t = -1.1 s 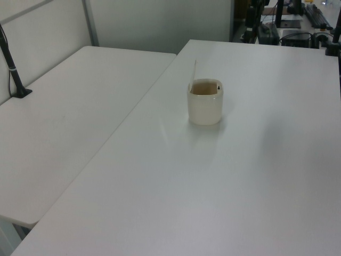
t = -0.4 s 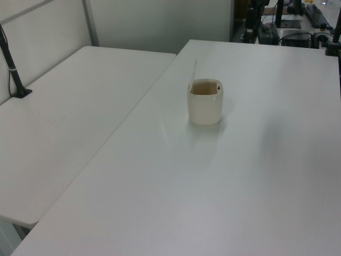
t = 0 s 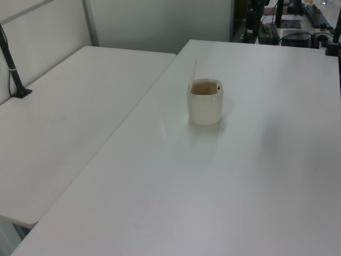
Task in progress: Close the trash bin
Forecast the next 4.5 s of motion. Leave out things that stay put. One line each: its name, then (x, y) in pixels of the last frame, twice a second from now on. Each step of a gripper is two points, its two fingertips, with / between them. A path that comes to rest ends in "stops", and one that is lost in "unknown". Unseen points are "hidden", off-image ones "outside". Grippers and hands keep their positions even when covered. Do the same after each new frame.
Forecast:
cream trash bin lid: (193, 76) (193, 76) (193, 76) (193, 76) (198, 79) (203, 84) (205, 87) stops
gripper: (256, 29)/(250, 39) (245, 38)/(244, 39) (211, 42)/(211, 43) (184, 54)/(183, 55) (196, 69)/(196, 71) (210, 81)/(209, 82) (211, 87)/(211, 89) (212, 80)/(212, 82) (241, 46)/(240, 48) (261, 33)/(257, 38)

